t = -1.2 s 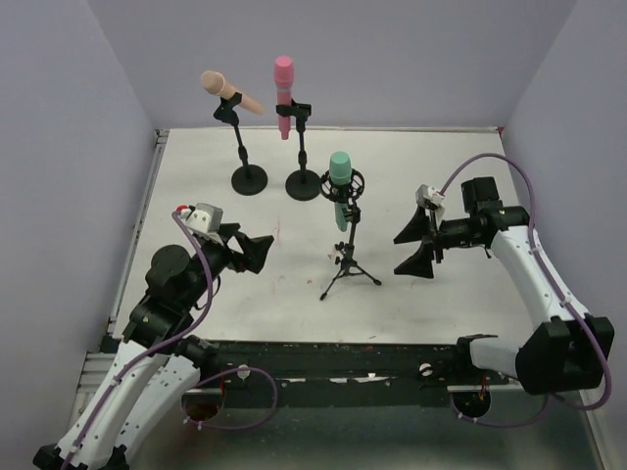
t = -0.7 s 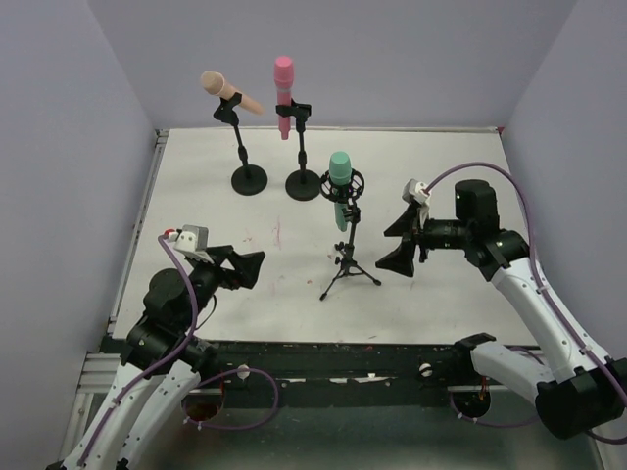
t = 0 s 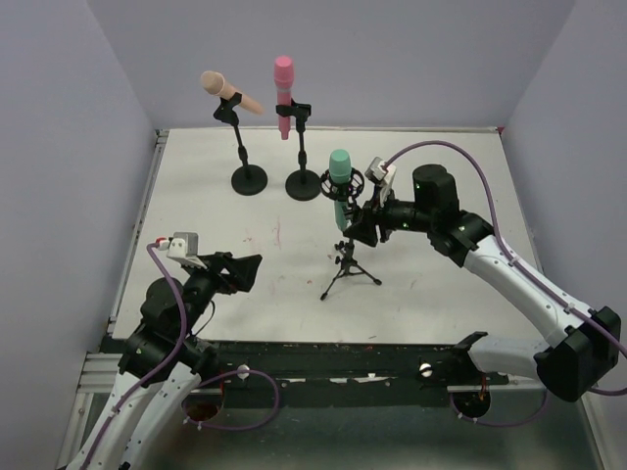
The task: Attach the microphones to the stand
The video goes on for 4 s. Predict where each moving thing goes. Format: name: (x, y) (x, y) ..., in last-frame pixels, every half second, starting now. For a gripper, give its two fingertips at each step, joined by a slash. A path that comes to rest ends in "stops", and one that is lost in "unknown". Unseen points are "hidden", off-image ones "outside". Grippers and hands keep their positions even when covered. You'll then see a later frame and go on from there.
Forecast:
green microphone: (340, 186) (352, 172) (385, 130) (483, 86) (499, 82) (501, 96) (513, 109) stops
black tripod microphone stand: (349, 237) (358, 226) (387, 179) (464, 137) (477, 133) (474, 141) (475, 149) stops
robot's left gripper: (232, 253)/(259, 255) (230, 253)/(258, 255) (228, 253)/(256, 256) (225, 255)/(253, 258) (224, 254)/(253, 258) (222, 256)/(251, 260) (220, 257)/(249, 262) (220, 258)/(249, 264) (220, 245)/(252, 252)
robot's right gripper: (344, 231)/(351, 218) (359, 208)/(361, 206) (387, 167)/(389, 165) (465, 121)/(469, 120) (478, 121)/(482, 119) (472, 125)/(482, 120) (466, 137)/(485, 128) (462, 162)/(482, 154) (451, 185)/(477, 174)

